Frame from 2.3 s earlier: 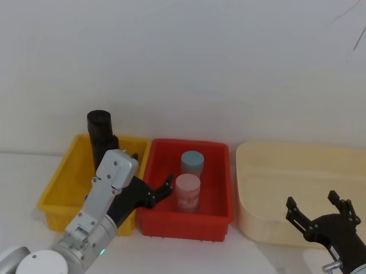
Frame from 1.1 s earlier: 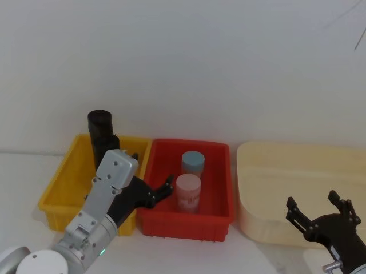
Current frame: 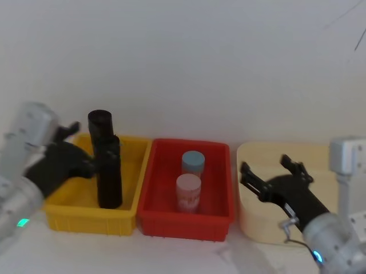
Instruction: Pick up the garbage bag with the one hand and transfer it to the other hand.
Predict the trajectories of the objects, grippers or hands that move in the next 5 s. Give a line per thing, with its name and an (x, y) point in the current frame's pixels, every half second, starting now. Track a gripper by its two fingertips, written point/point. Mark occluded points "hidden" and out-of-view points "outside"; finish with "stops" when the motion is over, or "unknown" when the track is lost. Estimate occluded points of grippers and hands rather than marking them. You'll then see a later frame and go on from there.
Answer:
left gripper: (77, 126)/(115, 147) (15, 117)/(55, 136) (34, 122)/(68, 142) (57, 129)/(88, 148) (79, 137)/(107, 157) (99, 145)/(124, 165) (111, 149)/(136, 171) (106, 150)/(131, 171) (97, 150)/(122, 172) (89, 151)/(114, 173) (89, 151)/(114, 173)
right gripper: (244, 166)/(285, 158) (202, 155)/(241, 144) (183, 163)/(221, 151) (174, 168)/(212, 156) (175, 172)/(212, 161) (177, 175)/(213, 166) (178, 181)/(213, 172) (177, 186)/(211, 176) (178, 188)/(211, 177) (181, 187)/(214, 176) (180, 192)/(212, 179)

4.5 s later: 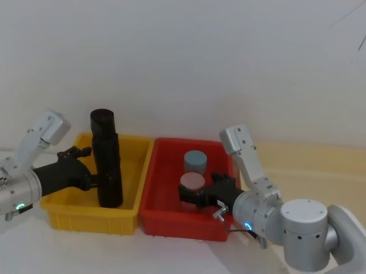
black garbage bag roll: (108, 170) (106, 171) (106, 171) (107, 171) (108, 172) (109, 172) (109, 172) (109, 169) (111, 144) (132, 97) (175, 65)
pink-lidded toothpick jar: (191, 192) (190, 192) (190, 192) (190, 192) (191, 192) (192, 192) (192, 192) (191, 189) (194, 169) (224, 132) (277, 113)
left gripper: (89, 151)/(114, 173) (89, 151)/(114, 173) (92, 150)/(117, 171) (99, 150)/(120, 169) (106, 150)/(123, 167) (113, 150)/(126, 166) (113, 150)/(125, 165) (113, 147)/(125, 161) (114, 121)/(127, 136) (134, 75)/(148, 90) (176, 43)/(192, 58)
right gripper: (181, 187)/(214, 176) (180, 192)/(212, 179) (178, 194)/(210, 180) (178, 192)/(207, 181) (179, 190)/(205, 181) (180, 189)/(202, 181) (180, 189)/(202, 181) (179, 186)/(202, 178) (182, 166)/(206, 158) (211, 128)/(236, 120) (264, 109)/(291, 102)

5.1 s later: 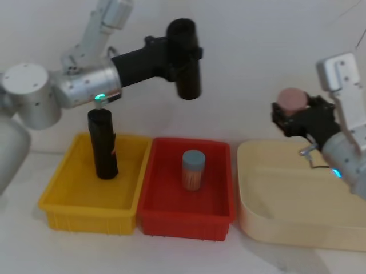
black garbage bag roll: (185, 59) (236, 57) (256, 58) (269, 60) (271, 60) (271, 60) (271, 60) (273, 61) (277, 62) (281, 64) (297, 87)
pink-lidded toothpick jar: (288, 111) (326, 130) (325, 161) (313, 196) stops
left gripper: (186, 37)/(201, 53) (237, 35)/(253, 50) (258, 36)/(273, 51) (271, 38)/(287, 53) (272, 38)/(289, 54) (273, 38)/(289, 54) (273, 38)/(289, 54) (273, 38)/(290, 56) (274, 37)/(291, 59) (275, 35)/(293, 62) (276, 35)/(293, 63)
right gripper: (275, 107)/(303, 100) (313, 125)/(341, 118) (315, 128)/(350, 119) (308, 128)/(351, 115) (277, 109)/(318, 92) (263, 96)/(303, 79) (256, 88)/(291, 73) (254, 83)/(285, 71) (260, 83)/(288, 73) (265, 83)/(291, 75) (283, 100)/(306, 92)

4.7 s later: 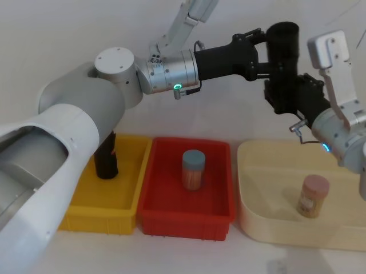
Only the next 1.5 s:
black garbage bag roll: (283, 64) (307, 101) (331, 138) (356, 175)
right gripper: (267, 83)/(292, 76) (293, 112)/(315, 102) (319, 140)/(339, 128) (344, 168)/(363, 154)

